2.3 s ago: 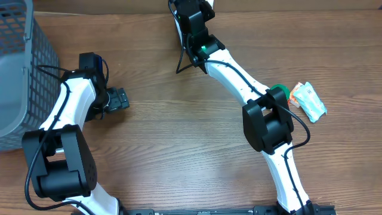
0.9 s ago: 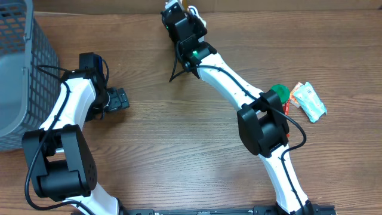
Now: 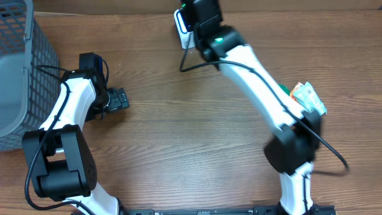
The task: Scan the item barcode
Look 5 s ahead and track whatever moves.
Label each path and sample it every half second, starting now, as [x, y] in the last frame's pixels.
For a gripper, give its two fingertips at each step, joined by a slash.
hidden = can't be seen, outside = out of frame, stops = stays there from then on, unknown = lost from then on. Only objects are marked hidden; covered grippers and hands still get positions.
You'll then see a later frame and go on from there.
beige and clear snack pouch: hidden [178, 64] [181, 108] [180, 113] stops
robot's right gripper: [198, 1]/outside [191, 69]/[197, 68] [187, 108]/[207, 105] [201, 89]/[226, 87] [200, 89]/[226, 87] [200, 89]/[226, 87] [202, 74]/[230, 71] [230, 66]/[265, 56] [303, 132]/[343, 117] [289, 141]/[324, 133] [286, 123]/[320, 114]

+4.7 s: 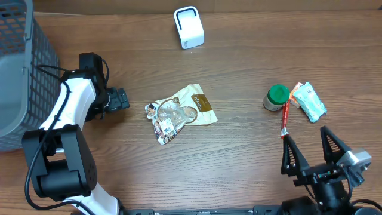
robot's left gripper: [96, 116]/[123, 107] [96, 116]/[123, 107] [96, 116]/[123, 107] [96, 116]/[123, 107] [96, 116]/[123, 107] [96, 116]/[123, 107] [96, 116]/[123, 107] [96, 114]/[123, 104] [65, 92]/[101, 80] [67, 111]/[103, 99] [67, 106]/[104, 100]
robot's right gripper: [287, 134]/[322, 126] [284, 121]/[318, 110] [273, 121]/[304, 111] [259, 124]/[287, 120] [259, 126]/[291, 117] stops

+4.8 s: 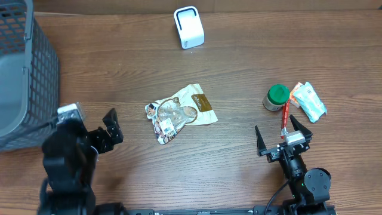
robot's left gripper: [76, 119]/[110, 109] [62, 113]/[103, 113] [83, 117]/[117, 117] [96, 126]/[127, 123] stops

